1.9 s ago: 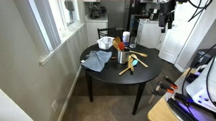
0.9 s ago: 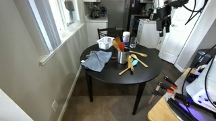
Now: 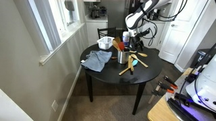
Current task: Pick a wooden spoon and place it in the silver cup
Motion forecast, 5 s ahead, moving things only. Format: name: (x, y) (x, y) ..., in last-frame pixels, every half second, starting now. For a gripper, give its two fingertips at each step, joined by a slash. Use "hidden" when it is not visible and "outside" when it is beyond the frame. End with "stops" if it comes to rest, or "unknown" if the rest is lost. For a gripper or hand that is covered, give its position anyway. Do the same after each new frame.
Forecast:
gripper: (142, 51)/(137, 54) (136, 53)/(131, 56) (136, 52)/(131, 55) (136, 56)/(131, 59) (134, 60)/(129, 64) (134, 63)/(128, 67) (136, 63)/(129, 66) (137, 64)/(130, 66) (135, 64)/(128, 65) (134, 62)/(127, 63) (135, 62)/(128, 63)

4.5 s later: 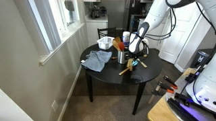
gripper: (134, 62)/(127, 63) (135, 62)/(128, 63) (135, 64)/(128, 65) (133, 65)/(126, 66) (132, 66)/(126, 68) (131, 65)/(124, 65) (130, 65)/(123, 63) (131, 65)/(124, 63) (132, 66)/(125, 64) stops

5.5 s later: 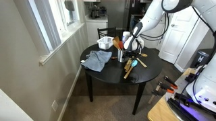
wooden spoon: (128, 63) (128, 62) (127, 62) (128, 61) (128, 59) (130, 56) (129, 51) (129, 47) (130, 44) (131, 43) (132, 43)
gripper: (131, 62)/(124, 61) (131, 63)/(124, 62) (129, 62)/(125, 62) (128, 62)/(126, 62) (129, 60)/(126, 60) (131, 55)/(129, 55) (133, 53)/(130, 53) (132, 48)/(130, 48) (132, 44)/(129, 44) (133, 42)/(131, 43) (135, 43)/(132, 44)

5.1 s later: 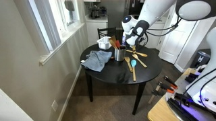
wooden spoon: (132, 43) (130, 41) (128, 38) (123, 35) (117, 33) (115, 34) (116, 36) (116, 38) (116, 39) (117, 41) (117, 43)
gripper: (135, 43)/(132, 43) (135, 41)/(133, 41) (133, 39)/(130, 40) (126, 37)/(124, 38) (120, 36)/(118, 37) (116, 36)/(114, 37) (115, 34)/(113, 35) (117, 33)/(112, 36) (117, 33)/(111, 37) (119, 34)/(112, 38) (120, 35)/(113, 39)

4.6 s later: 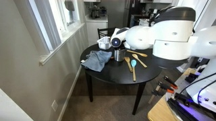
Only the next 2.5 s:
wooden spoon: (117, 41) (117, 43) (117, 45) (117, 46) stops

